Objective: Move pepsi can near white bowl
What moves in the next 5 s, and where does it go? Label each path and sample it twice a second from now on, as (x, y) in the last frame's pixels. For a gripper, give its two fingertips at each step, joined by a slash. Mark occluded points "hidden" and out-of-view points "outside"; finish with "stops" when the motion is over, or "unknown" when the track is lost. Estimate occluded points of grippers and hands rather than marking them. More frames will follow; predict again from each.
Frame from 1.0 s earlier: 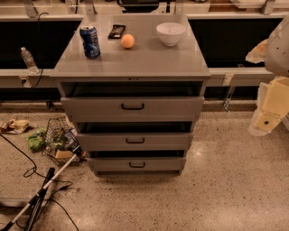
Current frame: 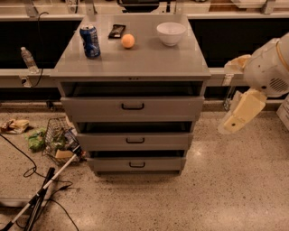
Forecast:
robot gripper: (222, 130)/(226, 67) (203, 109)/(216, 54) (185, 89)/(206, 40) (164, 73)/(193, 31) (140, 66)/(172, 28) (117, 59)/(151, 26) (106, 58)/(142, 29) (104, 57)/(141, 29) (92, 53)/(133, 28) (80, 50)/(119, 27) (76, 47)/(112, 27)

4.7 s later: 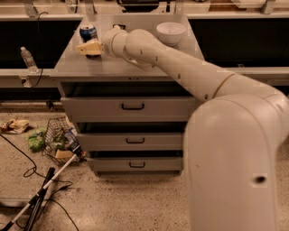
blue pepsi can: (90, 42) (90, 42) (92, 39) (103, 28) (119, 28) (137, 34) (154, 40) (156, 45) (154, 41) (154, 35) (154, 32)
robot gripper: (77, 49)/(116, 27) (75, 46)/(110, 26) (79, 39)/(98, 28) (91, 26)/(111, 16) (107, 26)/(127, 16) (125, 31)/(145, 23) (142, 37)/(163, 29) (144, 43)/(165, 34) (143, 39)/(163, 31) (143, 33)/(163, 24) (143, 31)/(163, 22)

